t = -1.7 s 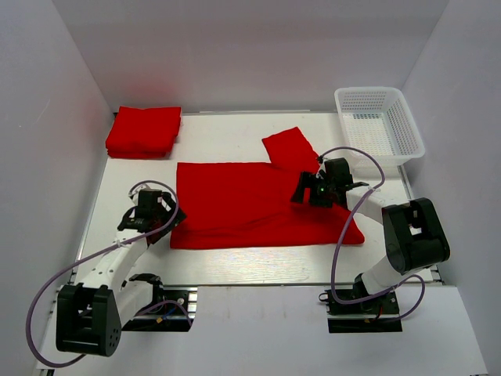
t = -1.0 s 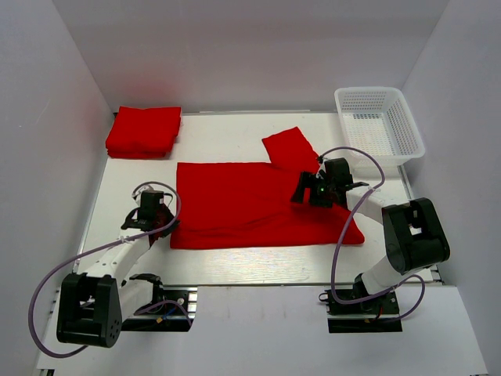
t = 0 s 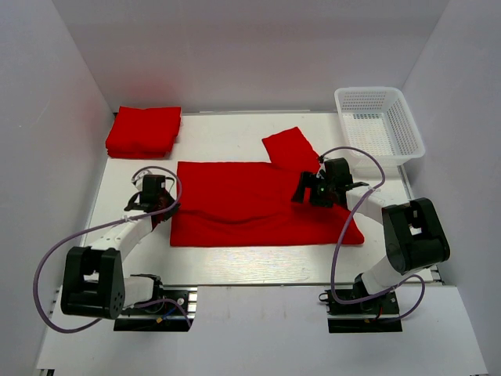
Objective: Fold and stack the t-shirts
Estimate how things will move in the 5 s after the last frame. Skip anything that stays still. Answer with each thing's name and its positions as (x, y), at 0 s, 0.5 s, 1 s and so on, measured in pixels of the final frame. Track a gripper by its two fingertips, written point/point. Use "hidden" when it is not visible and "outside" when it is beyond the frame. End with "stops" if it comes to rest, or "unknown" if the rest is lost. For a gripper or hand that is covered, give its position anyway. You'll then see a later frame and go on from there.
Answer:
red t-shirt: (265, 200) (265, 198) (265, 198) (265, 198) (265, 198) (265, 198) (265, 198) (266, 201) (270, 211) stops
robot's left gripper: (176, 207)/(176, 207) (163, 209)/(180, 192) (170, 168)/(190, 156) (175, 167)/(194, 157) (178, 162)/(192, 155) (186, 161)/(186, 161) (185, 163)/(185, 163) (179, 170)/(179, 170) (176, 187)/(176, 187) (174, 190)/(174, 190) (154, 208)/(174, 192)
robot's right gripper: (293, 199)/(312, 203) (294, 192)/(314, 194) (288, 148)/(308, 147) (289, 130)/(308, 131) (286, 130)/(302, 130) (292, 135)/(292, 135) (294, 134)/(294, 134) (305, 145)/(305, 145) (323, 170)/(323, 170) (330, 196)/(330, 196) (331, 200)/(354, 207)

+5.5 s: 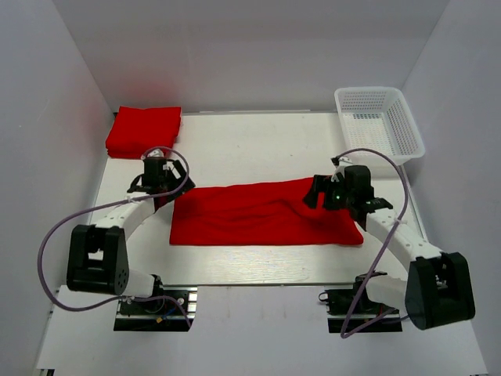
red t-shirt: (268, 214) (268, 214) (262, 225) (255, 236) (252, 237) (254, 223) (261, 192) (258, 196) (257, 196) (257, 195) (265, 179)
robot's left gripper: (173, 196)/(192, 184) (183, 205)/(202, 196) (181, 206)/(200, 196) (175, 208)/(194, 197) (171, 210)/(191, 200) (176, 217)/(196, 205) (218, 228)/(237, 222) (230, 258)/(250, 258) (208, 202)/(232, 200) (193, 182)/(216, 175) (198, 197)/(220, 191)
robot's right gripper: (304, 199)/(324, 199) (285, 194)/(301, 193) (280, 227)/(294, 223) (281, 250)/(290, 244) (290, 234)/(310, 234) (288, 200)/(308, 207) (264, 141)/(279, 145) (254, 135)/(267, 139) (254, 133)/(273, 133) (264, 158)/(284, 160) (267, 136)/(286, 138)

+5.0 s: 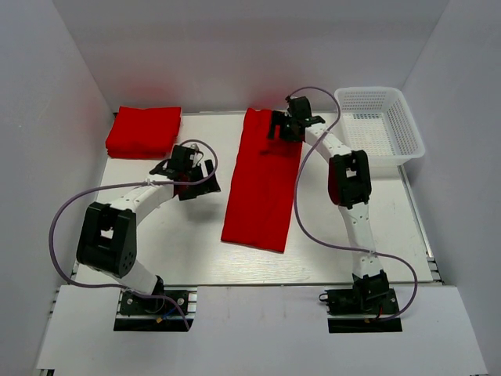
red t-shirt: (265, 179) (265, 179) (265, 179) (265, 179) (266, 179) (265, 181) (265, 176) (267, 164) (267, 159) (267, 156) (267, 155)
robot's left gripper: (197, 195)/(219, 190) (198, 219)/(220, 215) (210, 233)/(230, 233) (219, 230)/(238, 232) (226, 235)/(231, 236) (226, 241)/(226, 241) (233, 224)/(233, 224) (241, 178)/(241, 178) (241, 157)/(241, 157) (245, 148)/(245, 148) (242, 145)/(245, 145)
robot's right gripper: (267, 137)/(286, 140) (272, 153)/(292, 151) (278, 234)/(296, 234) (272, 248)/(289, 250) (271, 246)/(282, 248) (281, 249)/(281, 249) (275, 235)/(275, 235) (284, 193)/(284, 193) (290, 172)/(290, 172) (289, 160)/(289, 160) (290, 153)/(291, 153)

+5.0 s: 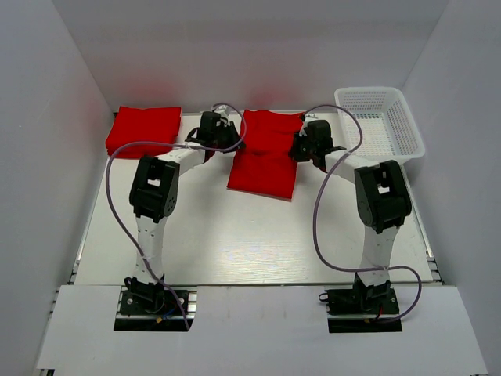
red t-shirt: (267, 155) (267, 155) (267, 155) (267, 155) (265, 163) (264, 187) (261, 190) (257, 184) (256, 182) (258, 178) (258, 176)
robot's left gripper: (242, 145)/(245, 145) (222, 132)/(239, 125) (221, 176)/(240, 174) (226, 181)/(242, 181) (237, 192)/(237, 192) (235, 217)/(235, 217) (236, 199)/(236, 199) (226, 171)/(226, 171) (229, 162)/(229, 162) (232, 155)/(237, 154) (217, 132)/(235, 125)
robot's right gripper: (290, 153)/(291, 153) (285, 133)/(305, 134) (284, 192)/(301, 195) (278, 192)/(293, 195) (285, 198)/(285, 198) (296, 224)/(296, 224) (292, 208)/(292, 208) (284, 180)/(284, 180) (285, 173)/(285, 173) (283, 162)/(287, 165) (290, 127)/(305, 135)

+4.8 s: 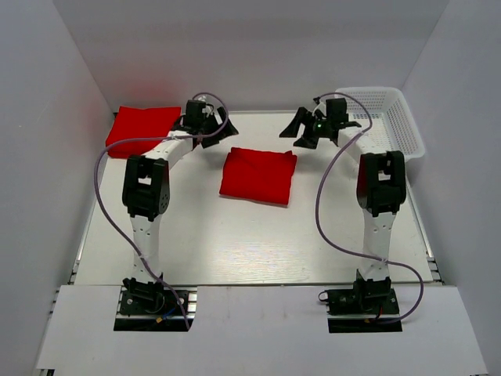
red t-shirt: (258, 176) (258, 176) (258, 176) (258, 175) (258, 175) (258, 175) (261, 175) (250, 160) (224, 129) (201, 111) (179, 111)
robot's left gripper: (220, 141)/(238, 132) (230, 141)/(247, 137) (241, 154)/(256, 151) (239, 152)/(255, 149) (219, 138)/(239, 139) (222, 170)/(241, 169) (243, 174)/(247, 175) (246, 155)/(246, 155) (224, 116)/(225, 116) (196, 95)/(197, 95) (174, 96)/(174, 97)
robot's right gripper: (280, 135)/(293, 144) (286, 140)/(303, 145) (272, 155)/(285, 162) (276, 153)/(288, 160) (296, 150)/(314, 151) (308, 163)/(329, 164) (322, 172)/(345, 172) (334, 171)/(360, 173) (340, 172)/(367, 175) (340, 178)/(366, 182) (338, 173)/(364, 178)

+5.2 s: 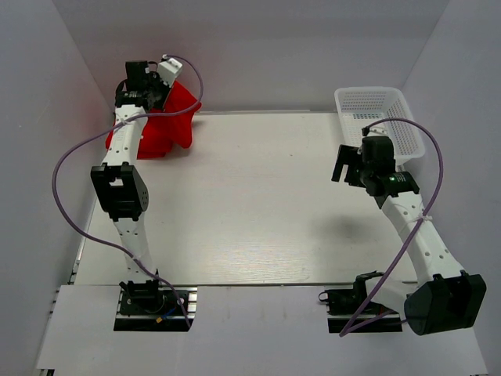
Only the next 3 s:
red t-shirt: (170, 113) (159, 114) (148, 117) (142, 125) (141, 130) stops
robot's left gripper: (164, 97)/(164, 98) (150, 90)/(150, 91) (139, 97)/(139, 97) (125, 107)/(128, 108) (105, 107)/(129, 112) (156, 126)/(179, 126) (192, 183)/(215, 185)
robot's right gripper: (335, 172)/(361, 177) (329, 172)/(355, 176) (326, 169)/(351, 173) (325, 168)/(350, 172) (323, 166)/(348, 170) (319, 185)/(343, 188) (317, 199)/(340, 201)

